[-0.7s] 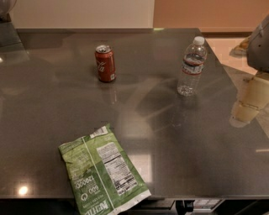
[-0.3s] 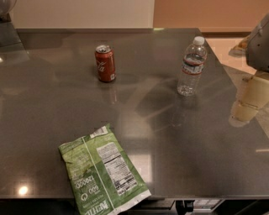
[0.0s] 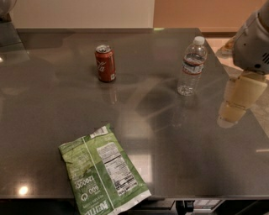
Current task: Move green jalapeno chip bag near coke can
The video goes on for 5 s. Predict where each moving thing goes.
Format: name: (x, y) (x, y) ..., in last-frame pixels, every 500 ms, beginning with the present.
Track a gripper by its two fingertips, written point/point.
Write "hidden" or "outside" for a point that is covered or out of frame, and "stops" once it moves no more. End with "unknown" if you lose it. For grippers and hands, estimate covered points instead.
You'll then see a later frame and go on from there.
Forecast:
green jalapeno chip bag: (102, 174) (102, 174) (102, 174) (102, 174) (102, 174) (102, 174) (102, 174) (102, 174) (102, 174) (105, 167) (112, 150)
robot gripper with beige fingers: (225, 125)/(217, 54) (192, 132)/(184, 62) (156, 146)/(151, 74) (132, 164)/(127, 93) (119, 173)/(115, 105) (113, 179)/(108, 114) (111, 182)/(106, 120) (110, 182)/(106, 125) (111, 178)/(106, 131) (112, 163)/(110, 143) (118, 142)/(117, 128)

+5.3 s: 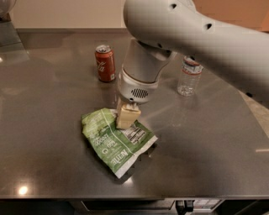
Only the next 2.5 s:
green jalapeno chip bag: (117, 139) (124, 114) (125, 102) (126, 98) (127, 103) (127, 106)
robot gripper with beige fingers: (122, 128)/(121, 117) (129, 106)/(128, 97) (130, 95)/(128, 87) (129, 90)/(128, 81) (128, 91)/(127, 80) (128, 92)/(127, 79)

